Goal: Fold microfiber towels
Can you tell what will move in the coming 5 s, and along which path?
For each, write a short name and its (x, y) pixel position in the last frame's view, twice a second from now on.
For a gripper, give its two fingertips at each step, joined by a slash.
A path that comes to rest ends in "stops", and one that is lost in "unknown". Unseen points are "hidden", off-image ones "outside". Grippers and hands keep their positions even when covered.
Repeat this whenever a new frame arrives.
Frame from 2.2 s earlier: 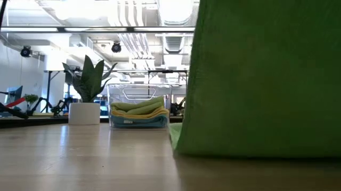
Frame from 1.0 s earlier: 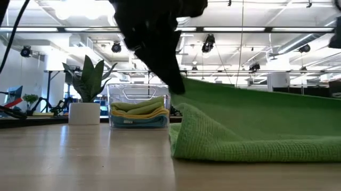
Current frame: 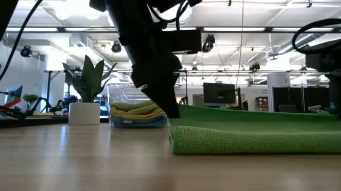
robot's left gripper: (176, 118)/(176, 118) (175, 119)/(175, 119) (177, 97)/(181, 101) (181, 103)/(185, 105) (188, 114)/(191, 114) (185, 118)/(187, 120) (188, 112)/(191, 113) (183, 129)/(185, 130) (186, 122)/(189, 123) (183, 120)/(186, 121) (186, 117)/(186, 117)
robot's right gripper: outside (328, 119)/(326, 118) (323, 108)/(316, 102) (310, 98)/(302, 95) (294, 104)/(285, 102) (296, 119)/(289, 118) (289, 119)/(282, 117) (298, 131)/(290, 129) (299, 129)/(292, 128) (300, 127)/(291, 126) (310, 129)/(298, 127)

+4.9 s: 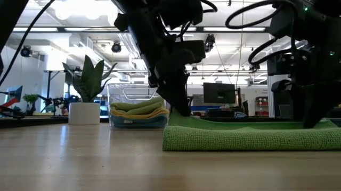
green microfiber towel: (259, 134) (259, 132) (259, 132) (253, 129) (252, 130) (253, 131) (252, 131) (250, 136) (252, 137) (283, 140) (290, 141)
robot's left gripper: (187, 117)/(187, 117) (184, 106)/(184, 106) (182, 108)/(182, 108) (173, 110)/(173, 110) (178, 118)/(179, 119) (186, 64)/(190, 62) (238, 109)/(245, 106) (260, 144)/(266, 141) (223, 98)/(224, 99) (269, 101)/(274, 99) (236, 118)/(239, 120)
robot's right gripper: (305, 128)/(296, 127) (310, 127)/(294, 124) (312, 130)/(306, 129) (292, 115)/(292, 115) (290, 128)/(286, 125) (273, 84)/(264, 82) outside/(308, 111) (336, 117)/(309, 111) (333, 127)/(303, 123) (322, 116)/(301, 112) outside/(328, 107)

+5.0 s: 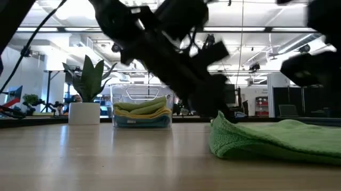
green microfiber towel: (290, 141) (296, 138) (296, 138) (296, 138) (296, 138) (296, 138) (296, 138) (296, 137) (305, 125) (307, 111) (299, 111)
robot's left gripper: (236, 118)/(239, 120) (225, 94)/(228, 94) outside (280, 2)/outside outside (306, 56)/outside (287, 120)/outside (281, 173)/(307, 190) (304, 130)/(304, 130) (312, 64)/(312, 64) (249, 80)/(249, 80)
robot's right gripper: outside/(328, 107) outside outside outside outside outside outside outside outside outside outside

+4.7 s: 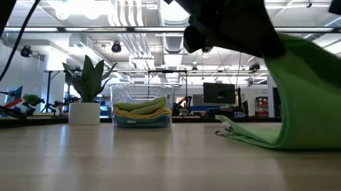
green microfiber towel: (304, 106) (297, 114) (289, 122) (285, 128) (285, 129) (288, 131) stops
robot's left gripper: (279, 61)/(279, 61) (237, 96)/(237, 96) (224, 110)/(224, 110) (213, 74)/(224, 71) (232, 124)/(248, 127) (247, 78)/(268, 67) (222, 127)/(242, 123) (212, 126)/(236, 117) (223, 131)/(255, 113) (240, 162)/(276, 148) (251, 182)/(252, 182)
robot's right gripper: outside (329, 106)/(329, 106) (314, 116)/(314, 116) (318, 93)/(305, 87) outside/(336, 112) (303, 103)/(292, 98) outside outside/(335, 100) outside/(328, 98) outside/(327, 97) outside/(324, 89)

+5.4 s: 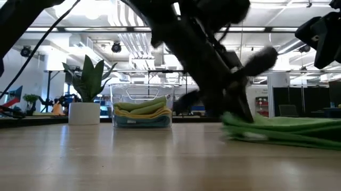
green microfiber towel: (289, 132) (245, 119) (208, 108) (182, 101) (163, 98) (150, 99) (140, 100) (138, 101) (137, 103) stops
clear plastic bin with folded towels: (142, 106) (140, 106) (139, 106) (139, 106) (139, 106) (139, 106) (138, 106) (137, 106) stops
robot's left gripper: (250, 125)/(250, 125) (233, 92)/(233, 92) (205, 86)/(205, 86) (170, 89)/(170, 89) (146, 75)/(146, 75) (127, 101)/(127, 101) (124, 100)/(126, 101) (142, 83)/(150, 81) (138, 125)/(144, 125) (138, 93)/(145, 92) (122, 106)/(128, 107)
robot's right gripper: (338, 62)/(319, 67) (334, 63)/(317, 68) (328, 63)/(313, 68) (329, 63)/(316, 69) stops

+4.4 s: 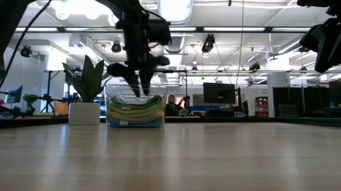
orange microfiber towel: hidden hidden hidden hidden hidden hidden (59, 155) (59, 155) (135, 157) (174, 154) (178, 153)
robot's left gripper: (139, 99)/(145, 98) (128, 99)/(134, 99) (134, 87)/(139, 87) (80, 8)/outside outside (80, 139)/(82, 138) (169, 62)/(174, 56) (59, 31)/(56, 21) (35, 40)/(32, 29) (54, 58)/(54, 50) (85, 106)/(89, 100)
robot's right gripper: (332, 65)/(320, 71) (330, 65)/(318, 70) (282, 58)/(278, 61) (257, 52)/(256, 50) (258, 61)/(256, 59) (289, 52)/(280, 50) (257, 53)/(247, 56) (77, 80)/(86, 80) (192, 145)/(188, 141) (305, 129)/(299, 128) (292, 86)/(287, 88)

